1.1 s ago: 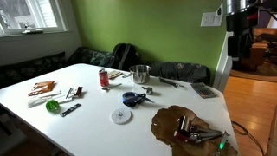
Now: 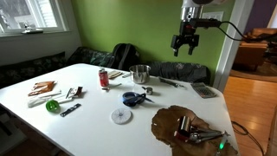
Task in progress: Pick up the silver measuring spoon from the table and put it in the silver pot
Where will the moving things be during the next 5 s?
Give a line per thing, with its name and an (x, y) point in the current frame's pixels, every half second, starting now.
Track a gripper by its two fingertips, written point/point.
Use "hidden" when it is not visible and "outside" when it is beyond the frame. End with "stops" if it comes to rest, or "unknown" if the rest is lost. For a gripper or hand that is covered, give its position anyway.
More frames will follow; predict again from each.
silver measuring spoon: (148, 91) (148, 91) (148, 91) (148, 91) (148, 91) (148, 91) (148, 91) (148, 91) (145, 90) (148, 82) (157, 77)
gripper: (190, 55)/(177, 57) (175, 53)/(162, 53) (160, 61)/(147, 61) (161, 66)/(148, 67) (158, 81)/(146, 84) (155, 81)/(143, 83) (154, 89)/(142, 91) (152, 90)/(140, 92) (149, 91)/(142, 91) (153, 82)/(145, 83) (163, 77)/(156, 79)

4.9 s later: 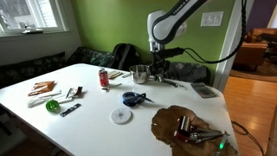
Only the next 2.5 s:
silver measuring spoon: (158, 78) (149, 67) (145, 66) (141, 66) (140, 71) hidden
gripper: (163, 78)/(156, 81) (154, 66)/(147, 67) (147, 64)/(141, 64) (145, 65)/(138, 65) (143, 69)/(137, 69) (145, 70)/(135, 71)

